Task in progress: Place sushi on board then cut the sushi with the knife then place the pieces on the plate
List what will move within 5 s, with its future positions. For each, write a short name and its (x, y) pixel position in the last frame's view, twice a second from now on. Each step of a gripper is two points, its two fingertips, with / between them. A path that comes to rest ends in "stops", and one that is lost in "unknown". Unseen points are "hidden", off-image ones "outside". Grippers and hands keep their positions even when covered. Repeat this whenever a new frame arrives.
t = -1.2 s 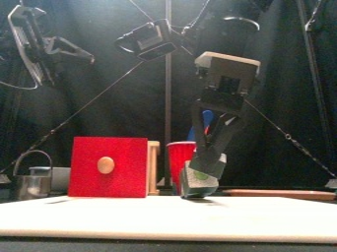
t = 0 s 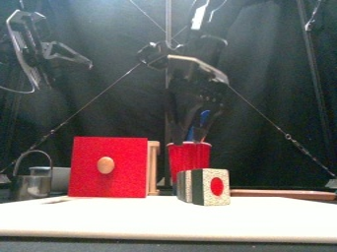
sushi piece with red centre: (211, 187) (212, 187) (214, 187) (212, 187) (215, 187) (218, 186) (214, 187) (209, 187) stops
sushi roll with green centre: (196, 186) (200, 186) (203, 186) (198, 185) (198, 185) (201, 184) (197, 185) (193, 186) stops
robot's left gripper: (82, 63)/(82, 63) (81, 66)/(81, 66) (77, 73)/(77, 73) (75, 77)/(75, 77) (73, 81)/(73, 80) (72, 81)/(72, 81) (67, 89)/(67, 88) (68, 88)/(67, 88) (68, 87)/(68, 87) (82, 65)/(82, 65) (86, 65)/(86, 65)
robot's right gripper: (177, 133)/(195, 134) (176, 156)/(200, 162) (187, 172)/(220, 180) (183, 175)/(223, 184) (182, 171)/(217, 178) (181, 166)/(221, 173) (175, 167)/(218, 172) (174, 166)/(217, 170) (175, 84)/(206, 97) (241, 90)/(258, 104) (237, 96)/(245, 109)

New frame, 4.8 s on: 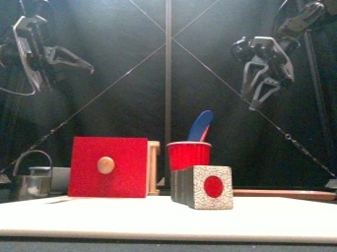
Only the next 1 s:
robot's left gripper: (84, 67)/(84, 67) (87, 69)/(87, 68) (84, 80)/(84, 80)
robot's right gripper: (242, 94)/(253, 107) (219, 104)/(227, 116) (199, 121)/(208, 133)

